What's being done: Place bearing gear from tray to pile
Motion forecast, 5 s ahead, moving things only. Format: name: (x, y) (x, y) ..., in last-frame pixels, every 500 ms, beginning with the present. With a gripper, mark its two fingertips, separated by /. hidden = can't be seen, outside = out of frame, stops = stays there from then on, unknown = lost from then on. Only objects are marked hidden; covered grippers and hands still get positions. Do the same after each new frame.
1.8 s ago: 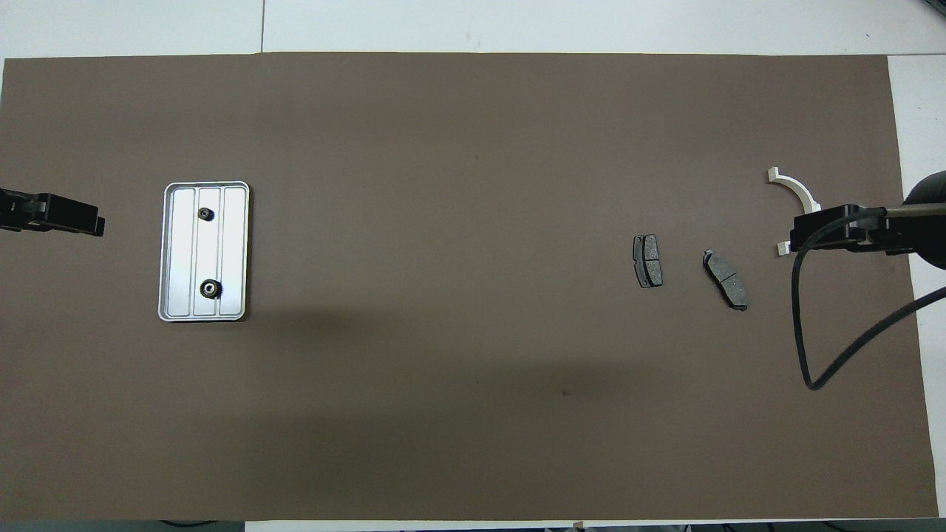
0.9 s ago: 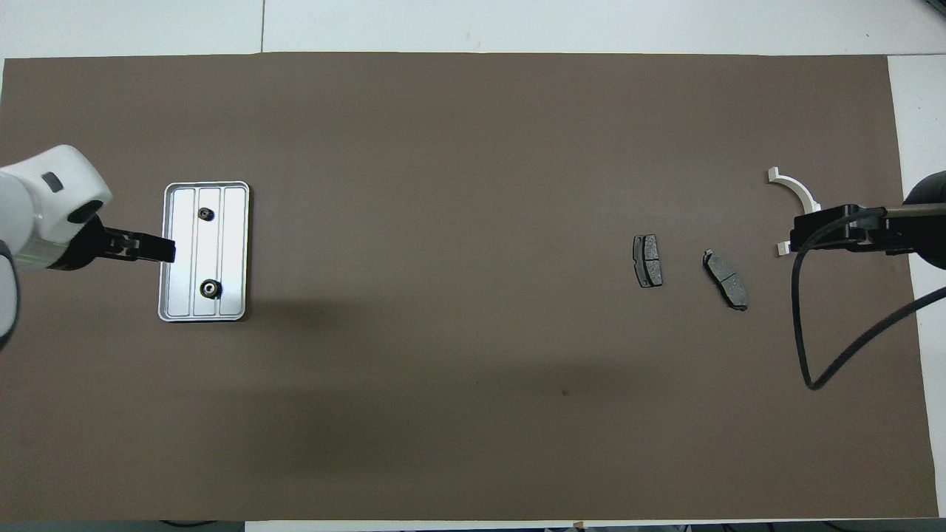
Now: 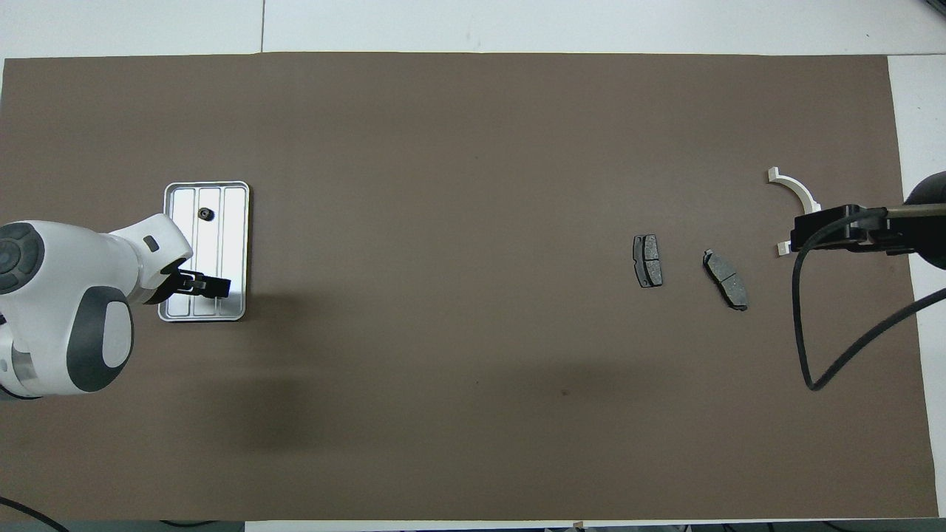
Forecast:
robot's left gripper: (220, 285)/(167, 278) (228, 283)/(176, 276) (223, 289)/(173, 283) (226, 291)/(176, 285) (228, 296)/(178, 290) (232, 292)/(199, 289) (221, 277)/(201, 275) (283, 225)/(262, 226) (409, 249)/(389, 249) (441, 257)/(422, 256) (437, 249)/(419, 248)
robot's right gripper: (888, 243)/(798, 240) (883, 246)/(794, 243) (807, 238)/(734, 235) (740, 216)/(680, 210) (724, 210)/(668, 203) (727, 209)/(671, 202) (727, 209)/(671, 202) (730, 208)/(675, 201) (739, 204)/(684, 197) stops

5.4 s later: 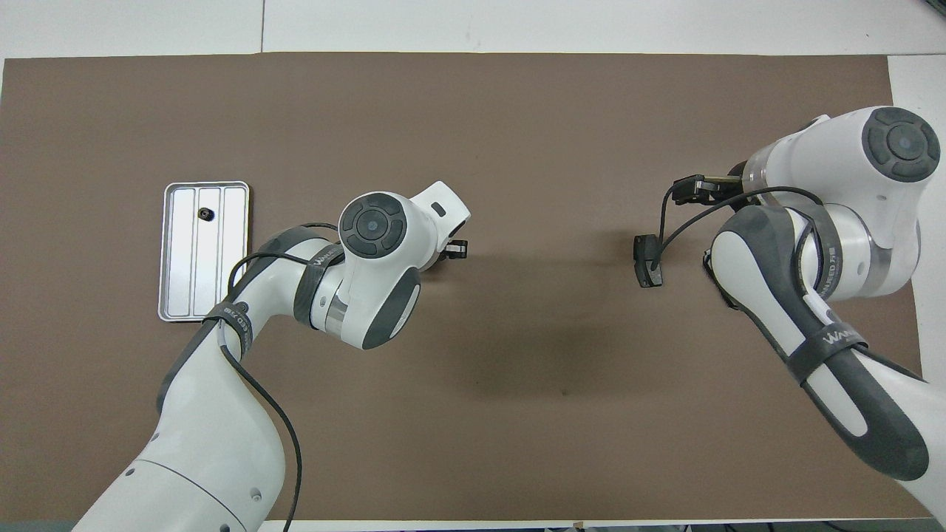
robot's left gripper: (441, 249)/(423, 248) (442, 249)/(424, 248) (443, 258)/(403, 256) (240, 225)/(197, 222) (197, 217)/(154, 213) (225, 221)/(186, 218) (221, 216)/(184, 213) (223, 217)/(185, 213) (224, 215)/(193, 212) (212, 213)/(199, 211) (181, 181)/(168, 180)
robot's right gripper: (735, 205)/(680, 198) (736, 205)/(681, 198) (733, 205)/(678, 199) (634, 227)/(580, 216) (537, 252)/(480, 238) (472, 262)/(422, 246) (456, 253)/(408, 238) (459, 253)/(413, 238) (460, 251)/(418, 236) (455, 254)/(416, 240) (447, 251)/(425, 242)

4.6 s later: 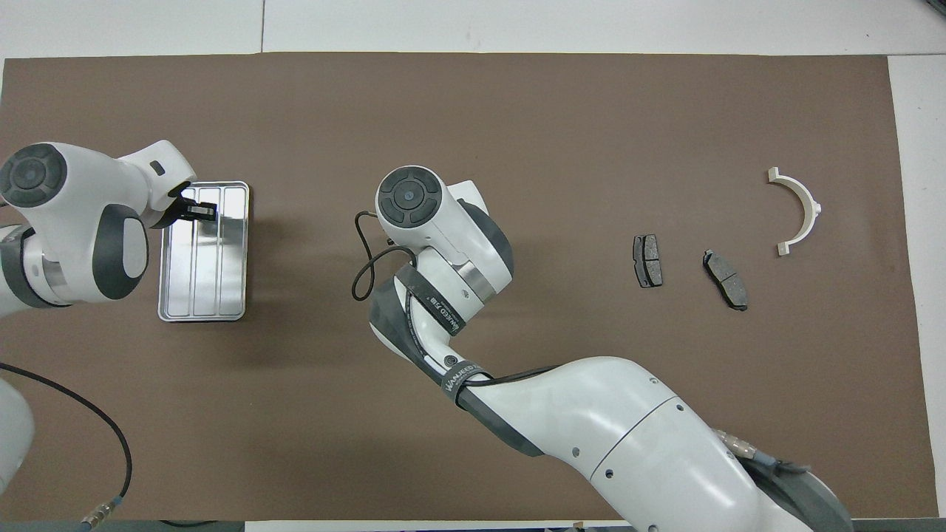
robot's left gripper: (203, 212)/(190, 211) (188, 176)/(175, 174) (203, 175)/(189, 174) (248, 176)/(234, 176) (453, 231)/(437, 235) (458, 236)/(444, 240) (456, 241)/(444, 244) (457, 246)/(445, 249) (459, 245)/(443, 249) (469, 241)/(419, 253) (317, 232)/(251, 234)
robot's right gripper: (454, 254)/(417, 240) (445, 250)/(428, 243) (457, 248)/(440, 242) (622, 171)/(600, 172) (719, 156)/(698, 158) (716, 178)/(697, 181) (714, 178)/(695, 180) (736, 170)/(684, 179) (736, 166)/(677, 181) (736, 167)/(676, 181) (616, 203)/(558, 195)

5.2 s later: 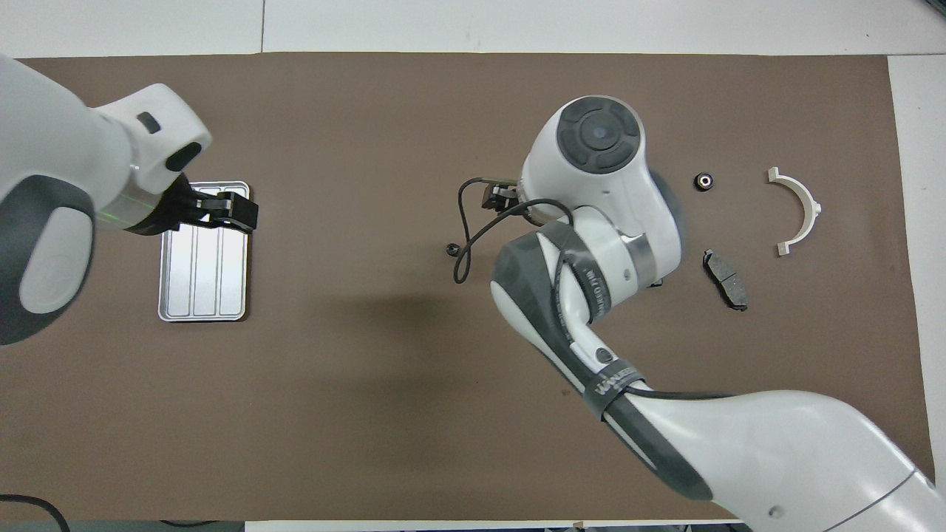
robot's left gripper: (247, 223)/(180, 222) (109, 221)/(42, 216) (102, 217)/(32, 211) (102, 214)/(31, 208) (97, 214)/(27, 209) (79, 227)/(9, 226) (74, 236)/(5, 236) (82, 236)/(13, 235) (93, 235)/(23, 232) (86, 235)/(15, 233) (78, 236)/(2, 235)
robot's right gripper: (563, 220)/(506, 209) (478, 263)/(427, 252) (478, 263)/(429, 252) (477, 263)/(432, 256) (477, 260)/(437, 254) (477, 257)/(441, 251) (473, 250)/(450, 246) (469, 247)/(457, 245) (514, 222)/(500, 221) (642, 159)/(629, 162) (652, 168)/(640, 172)

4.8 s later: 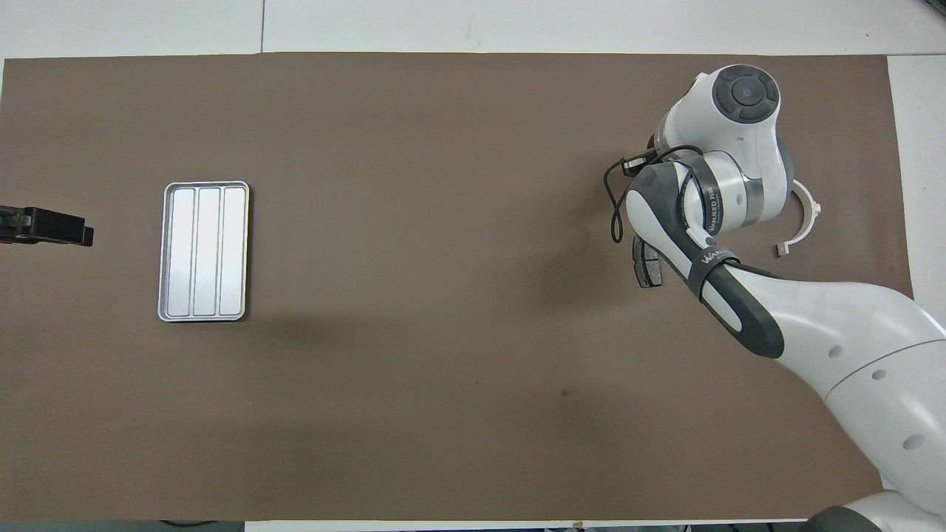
robot's left gripper: (82, 236)/(6, 234) (80, 236)/(4, 235) (85, 234)/(9, 232) (95, 234)/(20, 230) stops
robot's right gripper: (653, 167)/(640, 171) (657, 168)/(635, 174) (682, 162)/(632, 176) (704, 155)/(651, 168) (744, 172)/(683, 181) (839, 236)/(761, 243) (867, 278)/(781, 284) (878, 242)/(790, 248) (873, 244)/(785, 246) (866, 246)/(779, 245) (858, 248)/(772, 246)

